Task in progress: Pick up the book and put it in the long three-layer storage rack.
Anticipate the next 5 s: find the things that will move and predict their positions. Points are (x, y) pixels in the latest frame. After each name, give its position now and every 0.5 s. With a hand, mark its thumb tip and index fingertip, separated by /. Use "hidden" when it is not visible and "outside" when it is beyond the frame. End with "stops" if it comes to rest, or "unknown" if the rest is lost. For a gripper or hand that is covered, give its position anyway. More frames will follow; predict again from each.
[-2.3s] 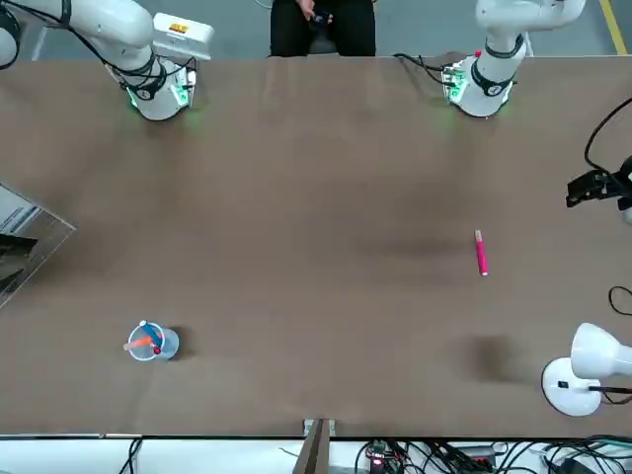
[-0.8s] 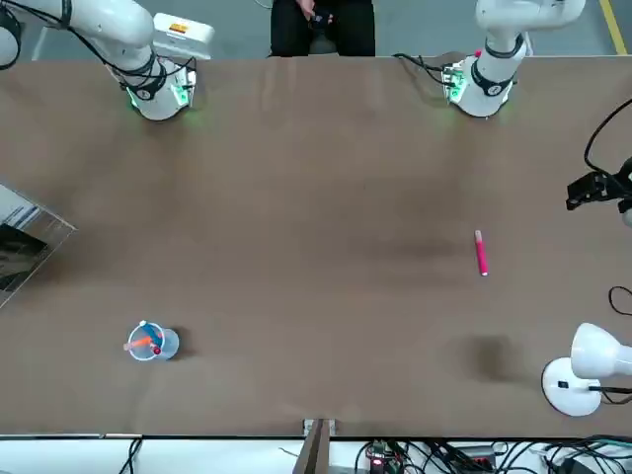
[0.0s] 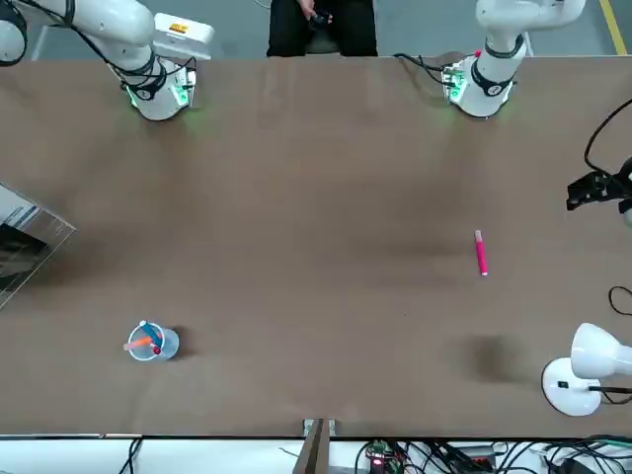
human hand on the right: outside (355, 1)/(360, 13) (352, 4)/(360, 16) (349, 7)/(360, 20) (345, 8)/(358, 22) (342, 14)/(354, 29) (343, 29)/(356, 44) (339, 23)/(350, 38) (331, 12)/(338, 22) outside outside

